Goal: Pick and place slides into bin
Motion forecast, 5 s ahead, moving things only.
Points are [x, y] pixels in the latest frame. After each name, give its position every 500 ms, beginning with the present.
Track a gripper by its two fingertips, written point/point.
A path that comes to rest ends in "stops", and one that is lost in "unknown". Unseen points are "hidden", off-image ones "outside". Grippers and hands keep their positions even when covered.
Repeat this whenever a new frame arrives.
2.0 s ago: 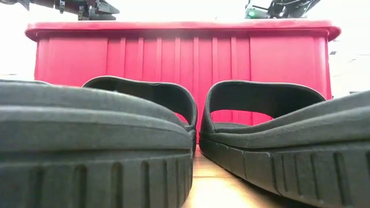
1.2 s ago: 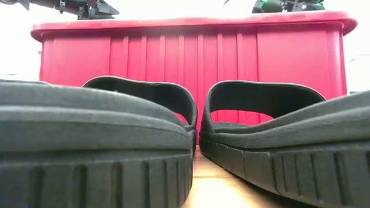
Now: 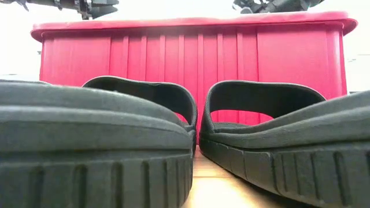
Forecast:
red plastic bin: [194, 80] [194, 80] [194, 80] [193, 80] [190, 81] [188, 82] stops
right gripper: [240, 34]/[254, 36] outside outside outside outside [231, 23]/[237, 24] outside outside outside outside [276, 6]/[328, 5]

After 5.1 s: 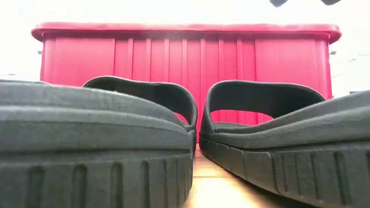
black slide sandal: [289, 139] [290, 137] [290, 135] [291, 136] [292, 135] [275, 92] [246, 24] [220, 9] hidden hidden [221, 22]
black slide sandal: [97, 142] [99, 142] [100, 142] [104, 142] stops
right gripper: [276, 6]/[328, 5] [262, 48]/[300, 55] [248, 90]/[273, 106] [242, 114]/[253, 127] [242, 116]/[246, 124] outside outside outside outside outside [208, 42]/[213, 45]

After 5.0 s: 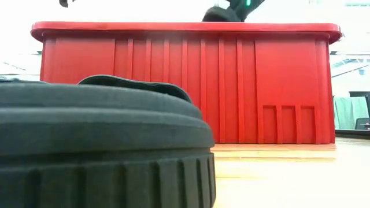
left gripper: outside [104, 0]/[106, 4] [110, 2]/[111, 8] [117, 4]/[116, 11] [123, 6]/[121, 14] [124, 6]/[121, 14] [124, 6]/[121, 14] [124, 5]/[122, 14] [124, 5]/[122, 14] [124, 6]/[123, 15] outside
right gripper: [208, 42]/[213, 45] [230, 53]/[235, 55] [231, 67]/[236, 70] [233, 81]/[237, 84] [234, 95]/[239, 98] [234, 96]/[239, 99] [232, 96]/[241, 100] [231, 95]/[244, 100] [227, 89]/[241, 94] [219, 74]/[234, 78] [207, 55]/[221, 59]

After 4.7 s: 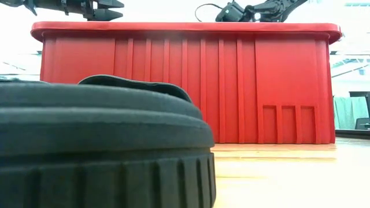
right gripper: [215, 66]/[230, 70] [201, 47]/[215, 51] [188, 27]/[201, 32] [185, 4]/[186, 9] outside outside outside outside outside [119, 36]/[126, 49] [121, 81]/[125, 93]

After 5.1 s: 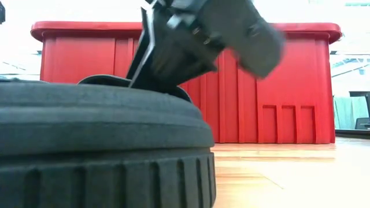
black slide sandal: [106, 143] [142, 136] [163, 146] [163, 141] [162, 120] [156, 84] [144, 51] [119, 27] [131, 12] [173, 9] [208, 14]
right gripper: [121, 90]/[125, 101] [136, 95]/[138, 111] [136, 104]/[137, 114] [136, 102]/[137, 110] [134, 84]/[136, 91] [128, 53]/[131, 59] [124, 32]/[127, 38] outside outside outside [182, 30]/[188, 32]

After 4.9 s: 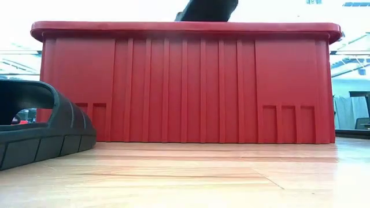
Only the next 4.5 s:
right gripper: [179, 24]/[184, 27] [195, 51]/[200, 54] [212, 57]/[217, 60] [223, 64]/[228, 66] [226, 67]/[232, 70] [225, 68]/[235, 71] [224, 70]/[239, 75] [227, 61]/[242, 65] [227, 52]/[242, 57] [208, 43]/[222, 48]

